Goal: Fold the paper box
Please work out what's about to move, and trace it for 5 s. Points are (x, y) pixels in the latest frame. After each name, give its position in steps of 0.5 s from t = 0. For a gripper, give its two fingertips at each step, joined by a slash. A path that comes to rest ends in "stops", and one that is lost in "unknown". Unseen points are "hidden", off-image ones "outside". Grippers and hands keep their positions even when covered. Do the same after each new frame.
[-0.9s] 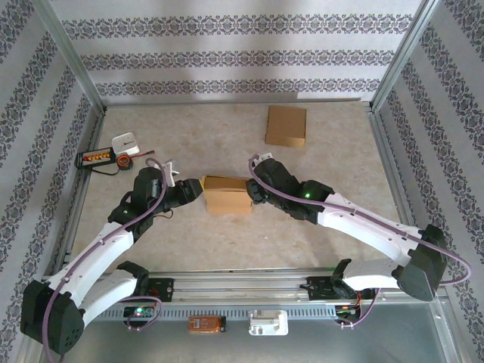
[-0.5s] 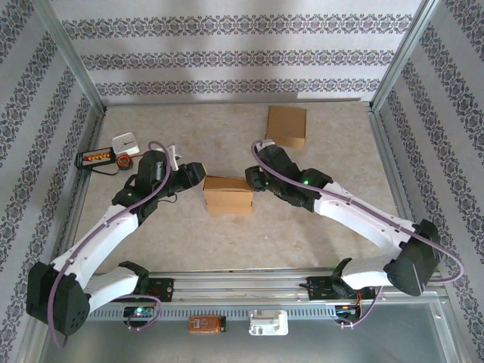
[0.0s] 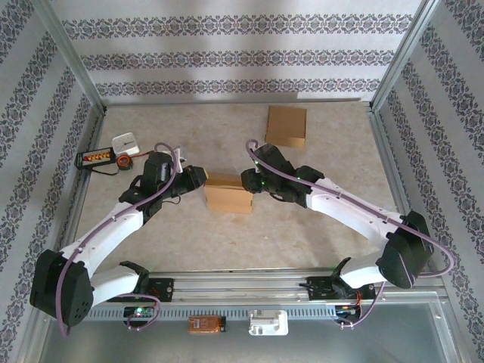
brown cardboard box: (228, 193) (229, 193) (230, 194) (230, 195) (230, 196) (229, 196) (227, 193) (228, 204) (230, 213) (231, 210) (229, 187)
robot's left gripper: (205, 175)/(207, 174) (200, 182)/(206, 180) (199, 182)/(211, 178) (204, 186)/(208, 184) (199, 186)/(209, 182) (204, 188)/(208, 186) (203, 183)/(208, 181) (204, 213)/(210, 212) (195, 224)/(210, 221) (202, 223)/(215, 219) (211, 201)/(218, 198)
robot's right gripper: (245, 178)/(254, 177) (244, 178)/(255, 177) (251, 184)/(261, 183) (252, 188)/(258, 187) (250, 178)/(264, 179) (247, 184)/(253, 184) (243, 178)/(249, 177) (249, 211)/(255, 209) (243, 214)/(259, 212) (239, 218)/(252, 219) (240, 196)/(252, 198)

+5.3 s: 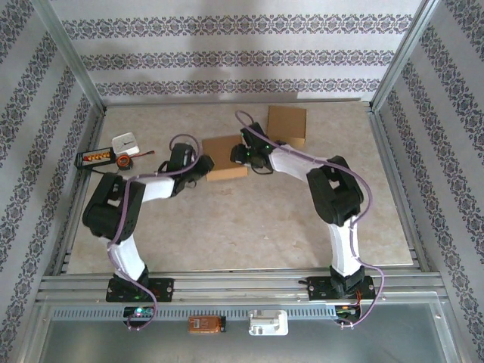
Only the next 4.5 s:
brown cardboard box: (225, 157) (218, 123) (218, 129) stops
robot's left gripper: (207, 167)/(212, 163) (201, 133)/(205, 129) (196, 135)/(205, 129) (179, 130)/(193, 120) (167, 158)/(191, 157) (145, 189)/(173, 190) (136, 192)/(166, 195) (132, 189)/(158, 188) (145, 172)/(170, 172) (140, 170)/(165, 169)
robot's right gripper: (234, 157)/(245, 160) (227, 120)/(237, 123) (222, 130)/(238, 133) (231, 103)/(255, 102) (277, 143)/(307, 139) (326, 171)/(353, 178) (317, 172)/(343, 175) (314, 163)/(341, 165) stops

